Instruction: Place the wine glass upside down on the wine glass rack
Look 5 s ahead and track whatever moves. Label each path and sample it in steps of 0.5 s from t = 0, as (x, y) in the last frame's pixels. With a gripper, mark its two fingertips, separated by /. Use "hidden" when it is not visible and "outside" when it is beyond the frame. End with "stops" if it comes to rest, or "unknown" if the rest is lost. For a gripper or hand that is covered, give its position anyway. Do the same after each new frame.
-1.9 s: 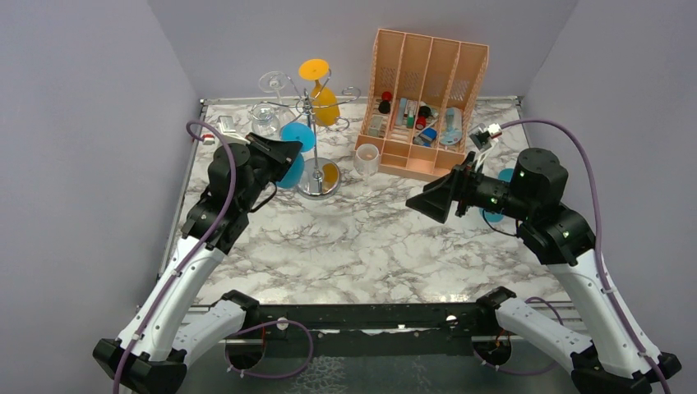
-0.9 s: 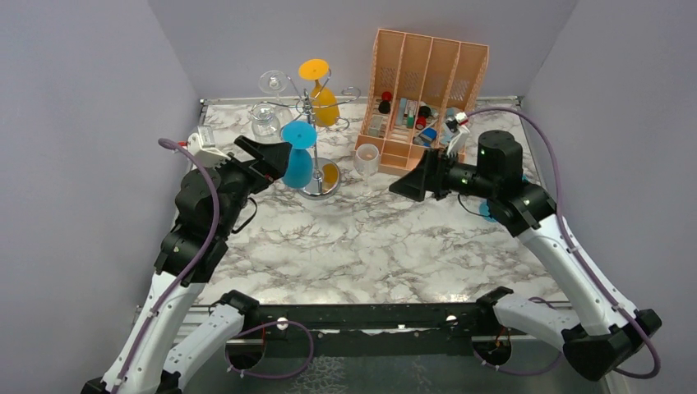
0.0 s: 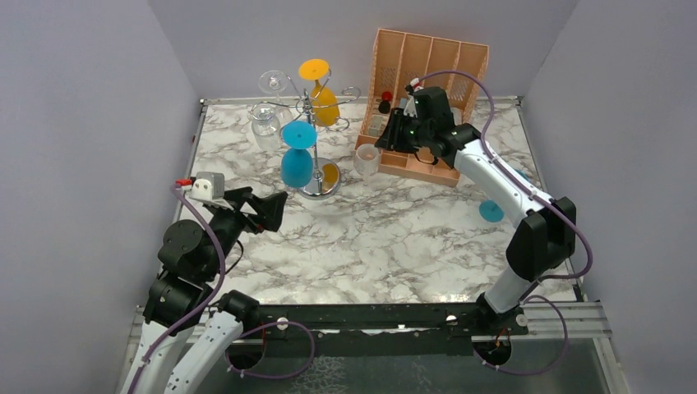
clear wine glass: (367, 162) (366, 164) (369, 172) (377, 183) (375, 200) (371, 218) (366, 225) (362, 223) (360, 223) (353, 221) (350, 209)
robot's left gripper: (252, 186)/(285, 191) (257, 184)/(289, 192) (266, 177)/(298, 191) (285, 179)/(314, 199) (300, 193)/(321, 227) (312, 219)/(321, 258) (325, 241)/(324, 267) (327, 252)/(325, 264) (328, 256)/(326, 266) (326, 267)/(326, 267) (328, 256)/(328, 256)
robot's right gripper: (376, 145)/(385, 147) (371, 156)/(379, 156) (381, 161)/(382, 161) (398, 167)/(398, 167) (398, 194)/(398, 193) (392, 198)/(393, 197) (386, 200)/(386, 200) (380, 198)/(380, 197) (376, 198)/(376, 198) (372, 193)/(374, 190) (389, 194)/(399, 184)

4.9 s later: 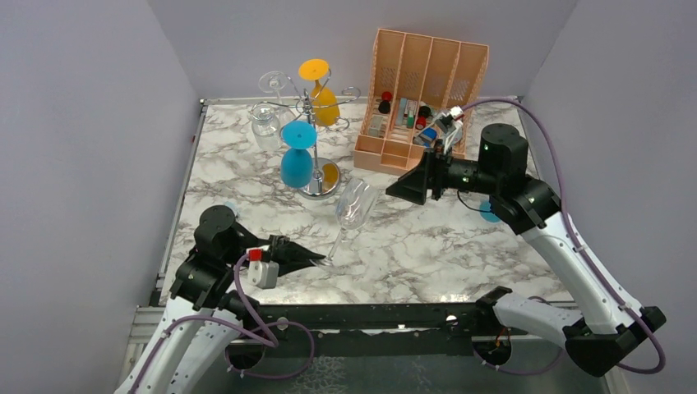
clear wine glass: (351, 214) (349, 187) (350, 159) (357, 148) (360, 147) (355, 144) (352, 162) (366, 180) (372, 181) (369, 165) (377, 135)
robot's left gripper: (327, 261)/(327, 261) (329, 239)/(329, 239) (336, 212)/(336, 212) (345, 200)/(345, 200) (348, 199)/(348, 199) (347, 199)/(347, 199) (346, 192)/(347, 203) (341, 187)/(345, 221) (331, 189)/(341, 232) (318, 202)/(333, 241) (309, 205)/(329, 240)
robot's right gripper: (387, 190)/(397, 181) (401, 213)/(409, 193) (400, 220)/(404, 196) (392, 208)/(395, 183) (355, 207)/(356, 195) (353, 200)/(354, 195) (357, 196)/(358, 195) (377, 208)/(378, 207) (369, 190)/(369, 190) (367, 167)/(368, 167) (380, 132)/(380, 133)

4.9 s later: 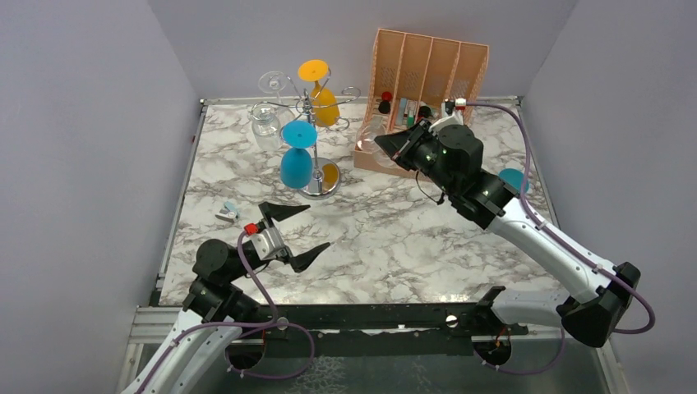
clear wine glass: (376, 144) (384, 100) (367, 90) (347, 89) (343, 94) (340, 101) (343, 106) (349, 106) (354, 103) stops
robot's right gripper: (378, 138)/(378, 138) (386, 91)/(387, 92) (364, 68)/(365, 68) (347, 78)/(347, 79) (342, 82)/(342, 83) (341, 91)/(341, 91) (344, 94)/(344, 94) (350, 97)/(351, 97) (357, 89)/(358, 89) (358, 88)/(358, 88) (354, 84)/(356, 86)

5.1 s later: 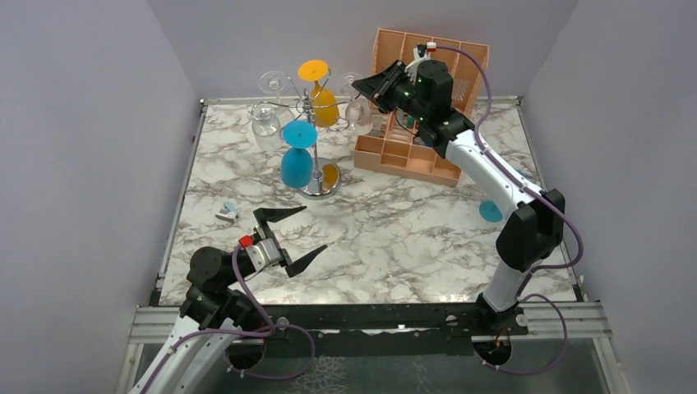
robot's left gripper: (308, 207)/(327, 244) (306, 207)/(326, 244) (306, 207)/(325, 244) (306, 207)/(325, 244) (303, 204)/(324, 240) (299, 186)/(325, 212) (292, 187)/(320, 209) (289, 194)/(317, 215) stops
robot's right gripper: (354, 84)/(356, 86) (354, 83)/(358, 86) (350, 77)/(356, 82) (347, 75)/(360, 85) (367, 80)/(389, 94) (411, 134)/(440, 138) (434, 183)/(468, 185) (475, 180)/(495, 183) (492, 179)/(510, 183) (491, 181)/(505, 184) (494, 182)/(496, 183)

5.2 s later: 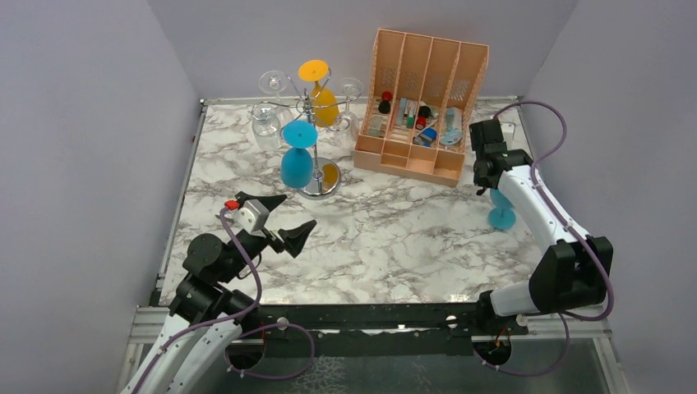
teal wine glass: (503, 198) (492, 195) (454, 197) (424, 206) (402, 213) (386, 219) (380, 223) (374, 220) (371, 209) (367, 191) (368, 175)
robot's left gripper: (288, 196)/(315, 220) (292, 197)/(318, 224) (307, 202)/(326, 239) (326, 218)/(332, 253) (339, 235)/(337, 264) (344, 240)/(340, 259) (343, 248)/(342, 254) (342, 257)/(342, 257) (340, 245)/(340, 245) (342, 231)/(342, 231) (346, 221)/(346, 221)
robot's right gripper: (493, 182)/(493, 183) (486, 181)/(486, 181) (453, 185)/(454, 185) (413, 204)/(413, 204) (407, 207)/(407, 207) (399, 204)/(399, 204) (395, 206)/(395, 206) (392, 206)/(391, 204) (399, 209)/(399, 188) (403, 172)/(415, 146) (406, 187)/(410, 168)

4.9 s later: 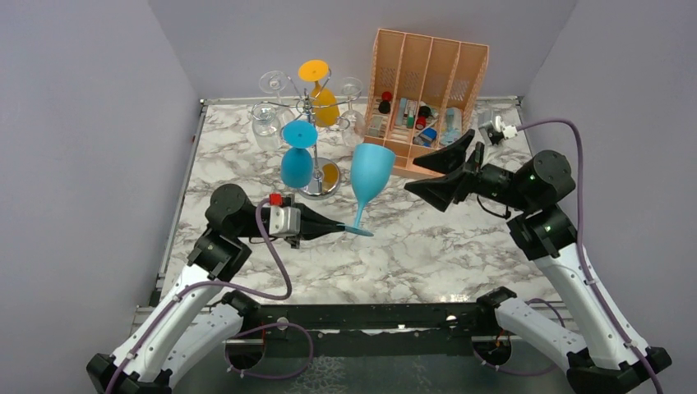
teal wine glass: (369, 181) (366, 156) (373, 158) (371, 160) (370, 172) (377, 164) (377, 148) (376, 136) (371, 137) (365, 131) (352, 130)
robot's left gripper: (345, 226)/(345, 226) (352, 196)/(352, 196) (362, 189)/(362, 189) (362, 186)/(362, 186) (353, 177)/(361, 194) (335, 177)/(351, 207) (321, 203)/(337, 238) (314, 202)/(332, 238) stops
robot's right gripper: (406, 183)/(413, 160) (404, 194)/(404, 181) (391, 190)/(392, 182) (384, 188)/(384, 185) (385, 181)/(385, 181) (391, 164)/(391, 164) (387, 140)/(387, 140) (384, 128)/(384, 129) (380, 124)/(380, 125) (374, 114)/(375, 115) (356, 118)/(356, 119)

